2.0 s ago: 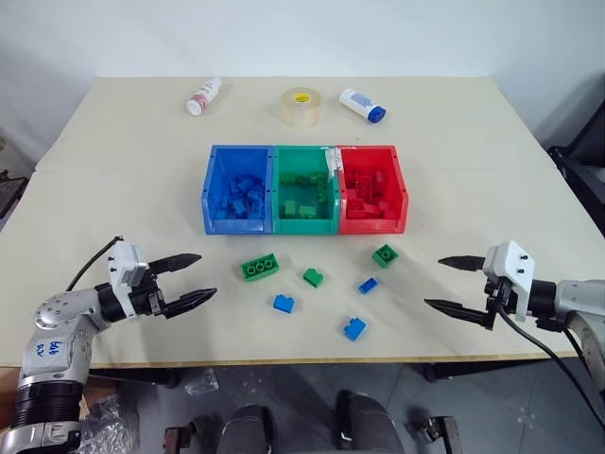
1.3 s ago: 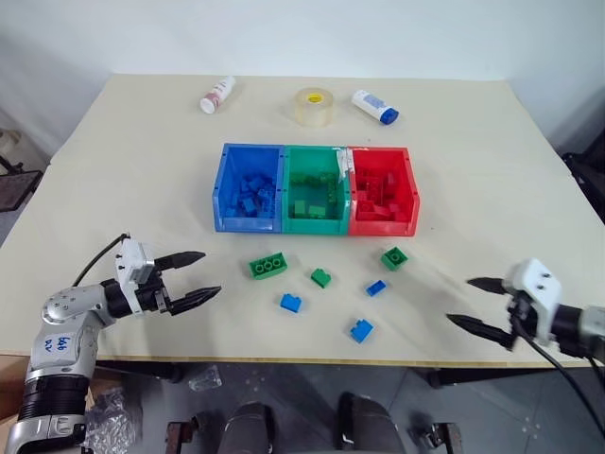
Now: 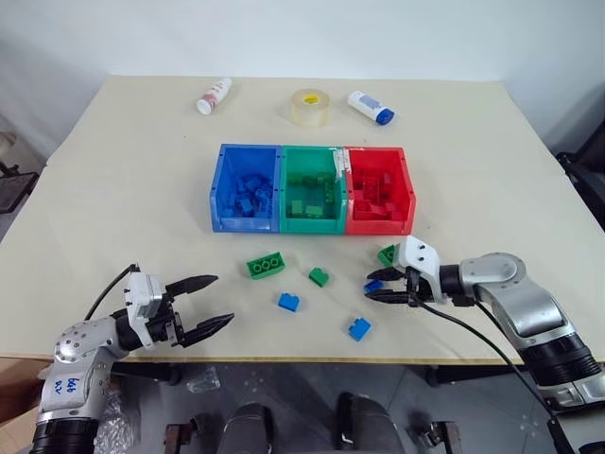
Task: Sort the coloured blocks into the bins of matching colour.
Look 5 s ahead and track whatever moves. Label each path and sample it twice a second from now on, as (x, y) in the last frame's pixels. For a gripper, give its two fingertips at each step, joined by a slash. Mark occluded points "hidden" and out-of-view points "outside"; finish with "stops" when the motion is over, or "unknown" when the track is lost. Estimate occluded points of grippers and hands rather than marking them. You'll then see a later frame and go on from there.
small narrow blue block: (373, 287) (332, 265) (244, 217) (226, 210) (228, 210) stops
square green block: (390, 256) (389, 256) hidden hidden (382, 253) (384, 252) (388, 250) (389, 242) (319, 189) (301, 184) (301, 184)
left gripper: (218, 277)/(234, 314) (220, 270)/(236, 307) (223, 259)/(239, 296) (223, 254)/(237, 291) (225, 259)/(235, 296) (228, 259)/(235, 298) (229, 259)/(235, 301) (232, 260)/(236, 302) (234, 257)/(239, 299) (233, 254)/(238, 297) (228, 256)/(233, 297)
right gripper: (366, 276)/(364, 295) (333, 245)/(326, 266) (267, 171)/(247, 201) (310, 208)/(295, 247) (407, 249)/(389, 287) (412, 249)/(392, 279) (402, 244)/(384, 265) (391, 233)/(374, 247) (330, 170)/(303, 194) (356, 222)/(340, 263) (417, 277)/(412, 324)

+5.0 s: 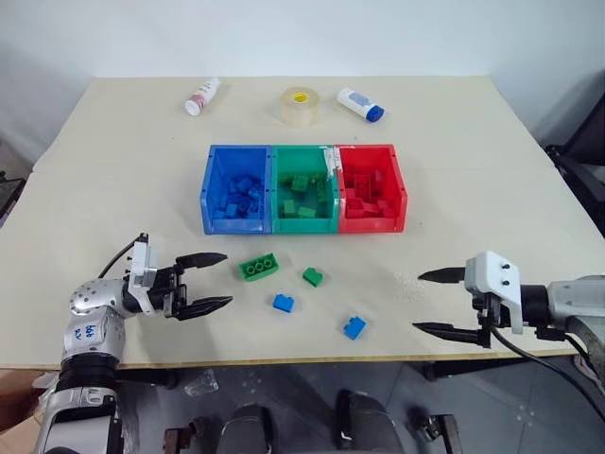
blue two-stud block: (354, 328) (354, 328) (345, 306) (292, 222) (233, 190) stops
small green block: (313, 276) (315, 276) (313, 276) (310, 276) (307, 277) (309, 277) (312, 276) (313, 274) (310, 241) (305, 196) (307, 197)
left gripper: (228, 256)/(233, 297) (231, 276)/(235, 323) (233, 278)/(239, 324) (237, 264)/(242, 308) (238, 255)/(243, 299) (234, 248)/(240, 291) (232, 247)/(238, 288) (234, 251)/(240, 292) (236, 257)/(240, 301) stops
right gripper: (417, 277)/(412, 324) (349, 304)/(352, 351) (341, 295)/(341, 319) (296, 211)/(284, 233) (261, 187)/(239, 206) (340, 223)/(325, 262) (379, 254)/(365, 294) (332, 255)/(322, 284) (310, 234)/(304, 248) (312, 189)/(301, 211) (327, 191)/(308, 229)

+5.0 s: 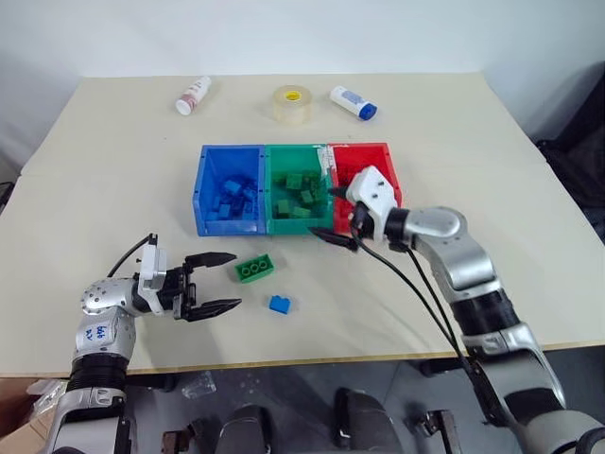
square green block: (294, 182) (294, 182) (300, 182) (300, 182) (300, 182) (300, 182) (303, 182) (306, 182) (304, 182) stops
blue two-stud block: (233, 187) (233, 187) (238, 187) (238, 187) (238, 187) (239, 187) (242, 187) (245, 186) (243, 185) (236, 186) (238, 186)
blue two-stud block: (280, 305) (280, 305) (284, 304) (284, 304) (283, 303) (281, 300) (273, 278) (251, 209) (239, 197) stops
left gripper: (237, 256)/(242, 300) (220, 271)/(230, 315) (183, 306)/(207, 349) (243, 290)/(263, 335) (285, 284)/(294, 319) (292, 291)/(294, 307) (284, 269)/(287, 285) (258, 197)/(268, 214) (237, 185)/(257, 214) (209, 233)/(226, 272) (182, 281)/(197, 323)
right gripper: (327, 191)/(308, 229) (376, 264)/(377, 310) (377, 252)/(384, 296) (375, 252)/(381, 297) (381, 259)/(382, 307) (388, 258)/(385, 306) (395, 250)/(389, 296) (402, 231)/(392, 275) (404, 205)/(389, 247) (399, 215)/(391, 258) (394, 224)/(393, 268)

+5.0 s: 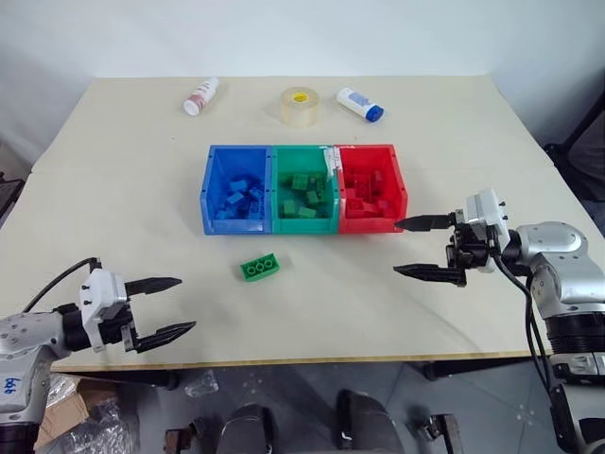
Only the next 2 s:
long green block: (259, 267) (257, 268) (263, 264) (284, 234) (306, 205)
left gripper: (182, 281)/(197, 323) (251, 253)/(261, 290) (263, 253)/(269, 274) (283, 210)/(292, 240) (304, 167)/(315, 206)
right gripper: (394, 224)/(393, 268) (389, 250)/(389, 295) (401, 253)/(397, 299) (409, 231)/(396, 275) (416, 210)/(395, 252)

